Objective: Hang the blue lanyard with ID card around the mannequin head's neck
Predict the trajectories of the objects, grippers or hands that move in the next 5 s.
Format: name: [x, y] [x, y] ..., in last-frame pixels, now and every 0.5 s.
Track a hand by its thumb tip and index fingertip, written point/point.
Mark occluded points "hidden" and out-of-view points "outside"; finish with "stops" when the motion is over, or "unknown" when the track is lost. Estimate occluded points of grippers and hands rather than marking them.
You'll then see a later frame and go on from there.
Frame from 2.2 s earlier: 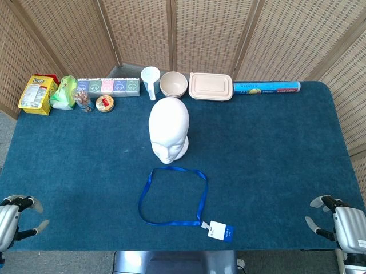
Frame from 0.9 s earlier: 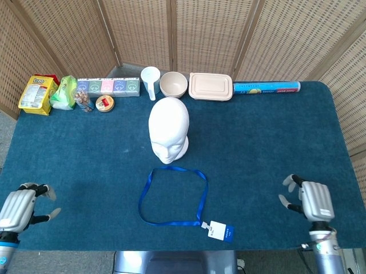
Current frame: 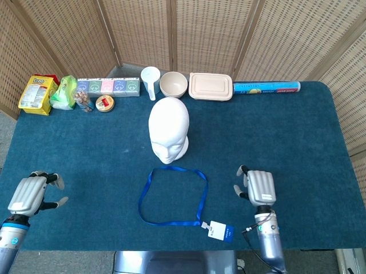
left robot hand: [67, 198]/[62, 188] [68, 194]/[63, 184] [68, 190]/[64, 181] [70, 191]/[66, 181] [71, 191]/[67, 181] stops
right robot hand: [234, 186]/[237, 175] [220, 186]/[222, 176] [208, 186]/[211, 175] [206, 186]/[208, 176] [204, 185]/[206, 175] [200, 183]/[202, 173] [198, 184]/[201, 174] [204, 184]/[206, 175] stops

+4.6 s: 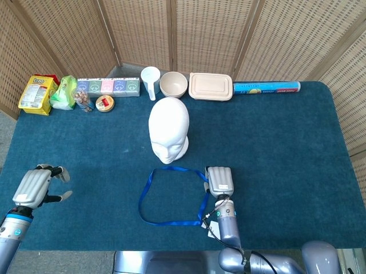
left robot hand: [71, 192]/[68, 181] [73, 192]/[70, 181] [73, 192]/[70, 181] [72, 192]/[69, 181] [71, 193]/[68, 181] [71, 193]/[68, 182] [77, 194]/[75, 182] [97, 187]/[97, 176] [126, 184]/[127, 173] [145, 185]/[146, 175] [156, 186]/[156, 176]
right robot hand: [205, 183]/[206, 177] [206, 182]/[208, 178] [207, 183]/[208, 178] [207, 183]/[208, 179] [205, 182]/[206, 178] [203, 182]/[204, 178] [203, 184]/[205, 181] [202, 187]/[203, 184] [203, 187]/[205, 184] [207, 187]/[209, 184] [210, 187]/[212, 184]

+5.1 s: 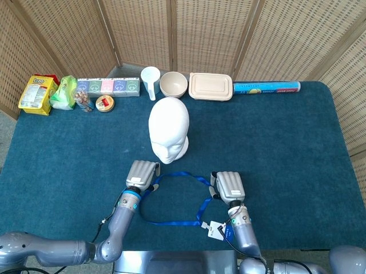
blue lanyard with ID card: [188, 207] [188, 207] [188, 207] [188, 207] [188, 207] [186, 205] [176, 185] [165, 167] [155, 158] [152, 156] [150, 148]
left robot hand: [157, 186]/[158, 176] [162, 183]/[162, 173] [161, 180]/[161, 172] [160, 178]/[159, 173] [157, 176]/[157, 173] [152, 172]/[152, 170] [136, 159]/[137, 156] [120, 145]/[121, 141] [108, 131]/[109, 127] [107, 123]/[108, 118] [114, 113]/[114, 109]
right robot hand: [210, 187]/[212, 184] [212, 188]/[213, 185] [212, 188]/[214, 186] [212, 190]/[214, 187] [212, 188]/[214, 186] [209, 186]/[211, 183] [208, 180]/[209, 177] [207, 176]/[207, 172] [201, 173]/[202, 169] [192, 167]/[193, 164] [180, 157]/[181, 154]

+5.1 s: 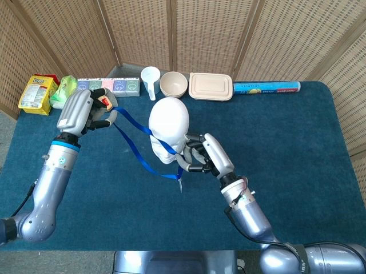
blue lanyard with ID card: [149, 147] [152, 130] [158, 125] [161, 123] [162, 124] [163, 125] [166, 128] [170, 132] [172, 134] [174, 136] [176, 136]
left robot hand: [115, 111]/[116, 107] [122, 94]/[123, 90] [130, 85]/[131, 81] [132, 81]/[132, 76] [133, 84]/[133, 79] [134, 87]/[134, 82] [135, 94]/[134, 88] [138, 102]/[135, 90] [140, 108]/[134, 82] [140, 111]/[131, 78] [134, 114]/[125, 80]
right robot hand: [177, 155]/[178, 152] [173, 135]/[174, 132] [176, 123]/[177, 119] [178, 115]/[179, 112] [178, 113]/[179, 110] [179, 109]/[181, 106] [181, 107]/[182, 104] [183, 107]/[184, 103] [183, 108]/[183, 100] [188, 108]/[186, 98] [194, 107]/[193, 96]

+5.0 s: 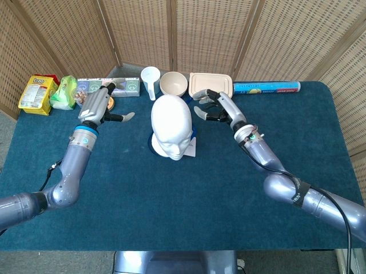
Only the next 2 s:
left robot hand: [134, 114]/[125, 80] [117, 126]/[108, 91] [90, 150]/[81, 115] [63, 181]/[54, 145] [49, 200]/[41, 164]
right robot hand: [194, 107]/[193, 96] [214, 111]/[213, 98] [241, 132]/[239, 118] [267, 163]/[266, 149] [282, 180]/[283, 167]

